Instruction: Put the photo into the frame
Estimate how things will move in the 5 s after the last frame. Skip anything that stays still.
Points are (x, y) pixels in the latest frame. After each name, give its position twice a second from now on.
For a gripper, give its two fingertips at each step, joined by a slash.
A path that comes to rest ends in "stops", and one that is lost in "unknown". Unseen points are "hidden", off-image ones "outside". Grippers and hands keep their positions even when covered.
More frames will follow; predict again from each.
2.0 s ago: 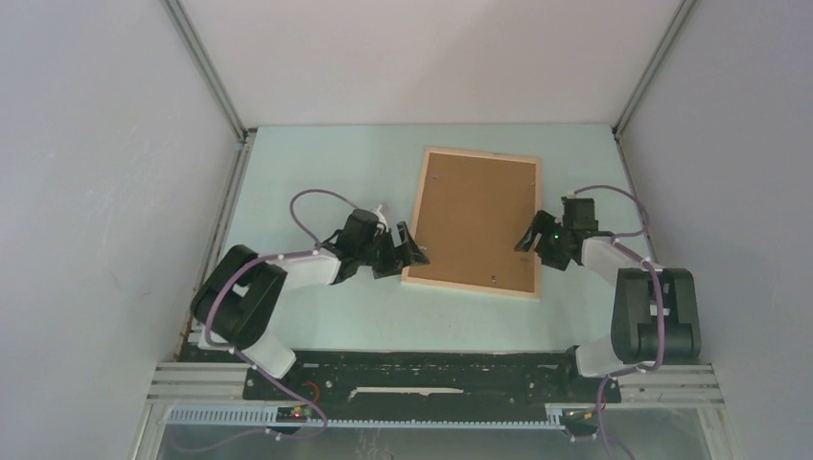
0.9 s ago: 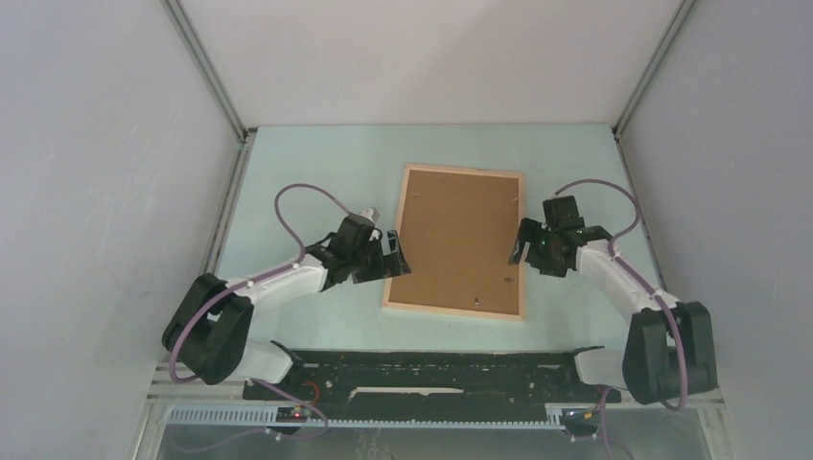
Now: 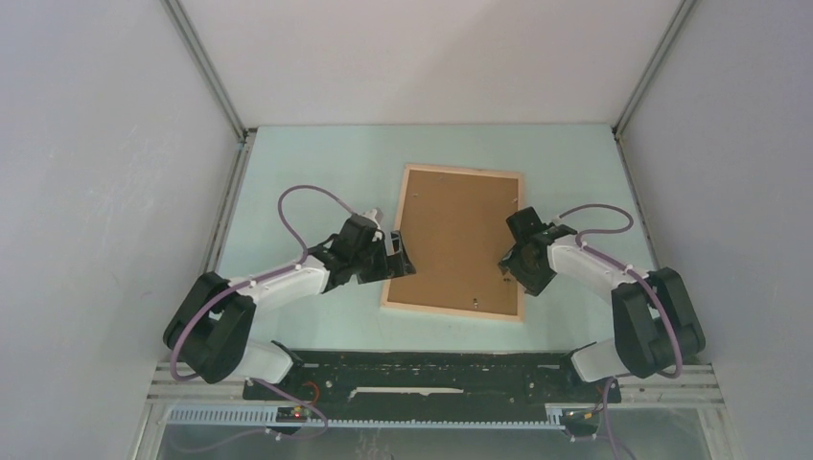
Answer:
robot's left gripper: (386, 276)/(414, 270) (386, 275)/(414, 270) (386, 275)/(414, 270) (386, 275)/(414, 270) (386, 275)/(414, 269) (369, 270)/(400, 262) (372, 269)/(405, 264) (377, 276)/(405, 268) (378, 277)/(402, 268) (377, 274)/(401, 265) (380, 270)/(389, 267)
robot's right gripper: (507, 274)/(526, 290) (513, 281)/(524, 288) (505, 280)/(524, 288) (510, 284)/(523, 288) (519, 286)/(522, 287) (510, 269)/(531, 274) (507, 270)/(521, 274) stops

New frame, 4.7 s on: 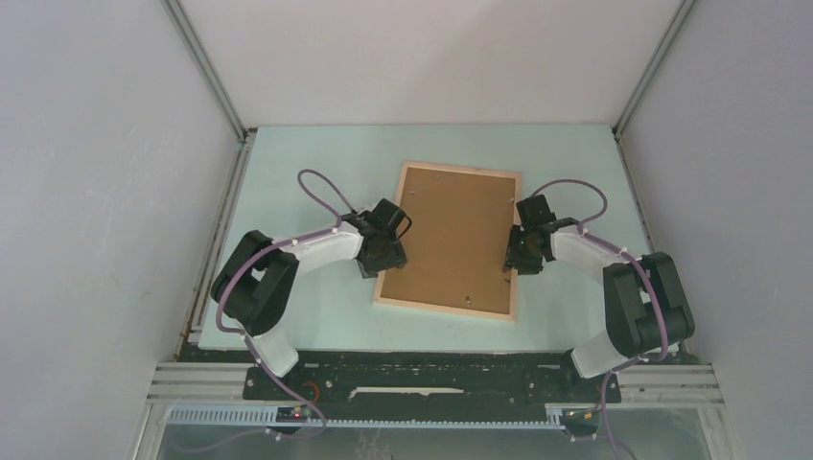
robot's left gripper: (377, 273)/(399, 264) (378, 268)/(384, 266) (375, 267)/(380, 265) (364, 267)/(377, 261) (357, 233)/(389, 223) (365, 197)/(394, 187) (364, 181)/(392, 170) (367, 181)/(394, 170) (365, 181)/(393, 170) (364, 181)/(391, 170) (366, 187)/(395, 177)
robot's right gripper: (505, 269)/(516, 272) (505, 269)/(514, 271) (503, 268)/(511, 270) (503, 269)/(508, 270) (505, 269)/(507, 269) (512, 213)/(528, 221) (501, 175)/(517, 184) (502, 192)/(515, 199) stops

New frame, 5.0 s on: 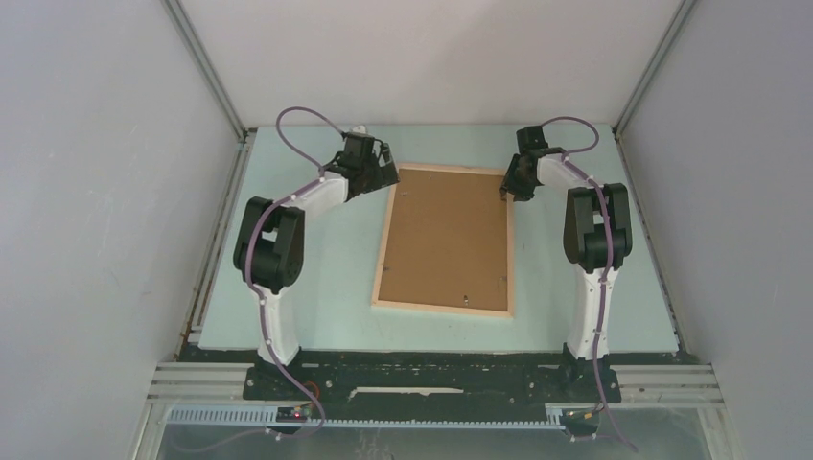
robot's left gripper: (367, 187)/(396, 178) (383, 194)/(404, 188) (386, 195)/(403, 191) (386, 198)/(402, 194) (383, 201)/(399, 197) (387, 197)/(403, 193) (388, 195)/(397, 192) (386, 193)/(393, 188) (385, 194)/(403, 186) stops

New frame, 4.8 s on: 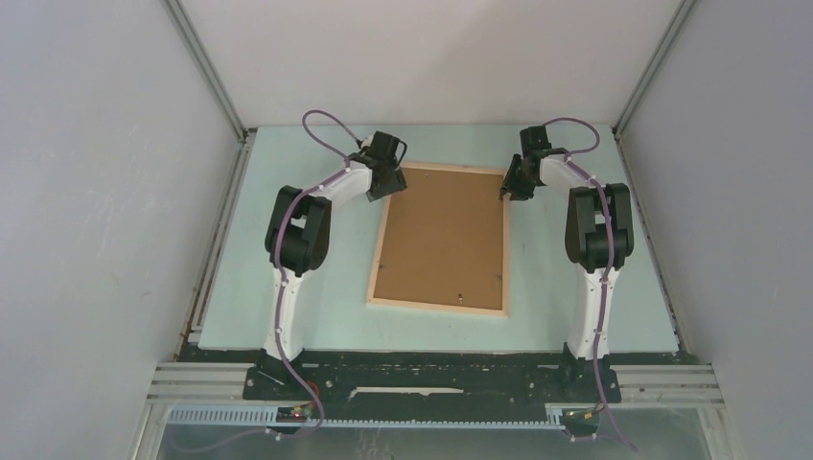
wooden picture frame: (443, 238) (443, 238) (443, 238) (443, 238) (444, 238) (449, 241) (457, 243) (462, 232) (465, 218) stops
robot's left gripper: (381, 196)/(400, 189) (382, 194)/(397, 188) (385, 192)/(391, 189) (374, 188)/(394, 181) (374, 195)/(410, 189) (387, 305)/(412, 288) (416, 311)/(434, 291) (398, 285)/(413, 264) (379, 238)/(398, 218) (365, 246)/(388, 228) (380, 247)/(406, 235)
robot's right gripper: (502, 195)/(509, 198) (502, 195)/(509, 198) (501, 195)/(508, 198) (501, 195)/(509, 199) (503, 197)/(510, 201) (517, 208)/(523, 212) (518, 244)/(537, 252) (516, 267)/(520, 268) (476, 296)/(477, 296) (482, 253)/(505, 262) (498, 245)/(516, 259)

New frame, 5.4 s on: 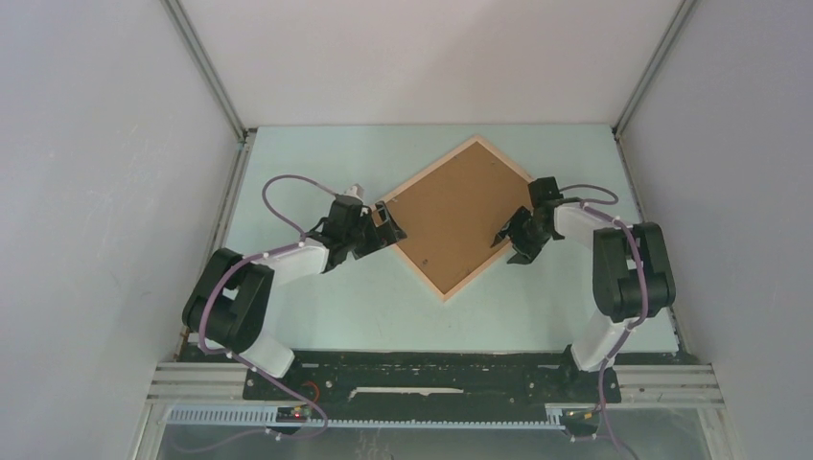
robot's left gripper: (378, 246)/(404, 234) (379, 235)/(406, 222) (381, 222)/(408, 211) (362, 212)/(390, 201) (350, 226)/(378, 214) (355, 232)/(382, 221) (356, 242)/(383, 229) (362, 235)/(389, 223) (368, 221)/(395, 208) (365, 200)/(393, 190) (361, 233)/(386, 226)
robot's right gripper: (494, 246)/(508, 260) (497, 255)/(498, 256) (486, 271)/(488, 273) (457, 265)/(472, 276) (501, 228)/(518, 236) (499, 226)/(522, 235) (518, 206)/(541, 217) (527, 196)/(549, 206) (525, 207)/(542, 214) (532, 211)/(537, 213) (532, 211)/(537, 213)

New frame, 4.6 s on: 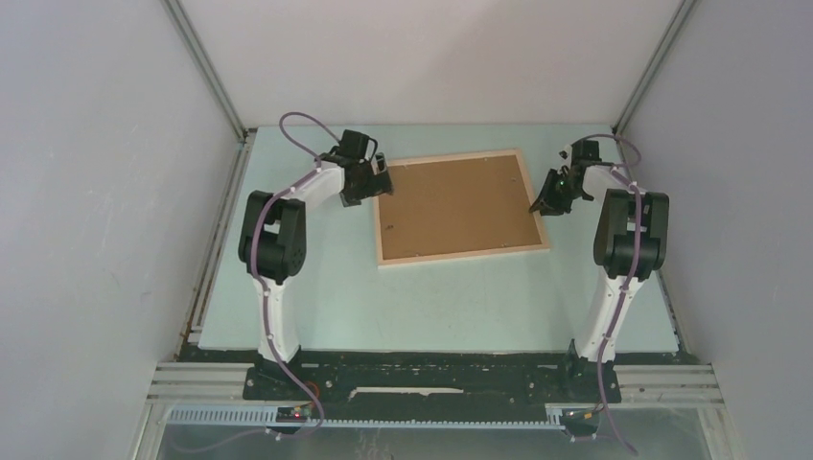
robot's left gripper: (361, 203)/(390, 193) (363, 233)/(388, 226) (370, 232)/(394, 228) (371, 231)/(390, 227) (373, 218)/(382, 214) (371, 216)/(384, 210) (380, 229)/(392, 221) (376, 242)/(405, 234) (372, 237)/(394, 233) (375, 234)/(388, 230) (374, 228)/(378, 226)
robot's right gripper: (532, 211)/(537, 214) (532, 211)/(537, 213) (532, 211)/(537, 213) (531, 211)/(536, 213) (530, 211)/(534, 213) (530, 211)/(534, 213) (537, 222)/(541, 224) (539, 229)/(544, 231) stops

